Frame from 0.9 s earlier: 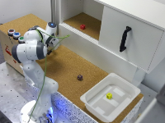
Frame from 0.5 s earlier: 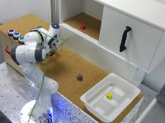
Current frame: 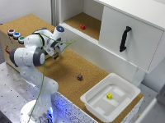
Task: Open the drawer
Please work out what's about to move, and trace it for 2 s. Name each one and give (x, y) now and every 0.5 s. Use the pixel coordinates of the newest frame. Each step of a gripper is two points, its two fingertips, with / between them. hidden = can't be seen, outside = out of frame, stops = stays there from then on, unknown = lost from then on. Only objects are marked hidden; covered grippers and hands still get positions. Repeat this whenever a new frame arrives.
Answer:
wooden drawer with black handle: (35, 48) (39, 51) (43, 54) (44, 55) (44, 55)
gripper: (56, 50)/(54, 48) (60, 53)/(58, 51) (64, 55)/(62, 53) (66, 56)/(64, 55) (68, 58)/(65, 55)

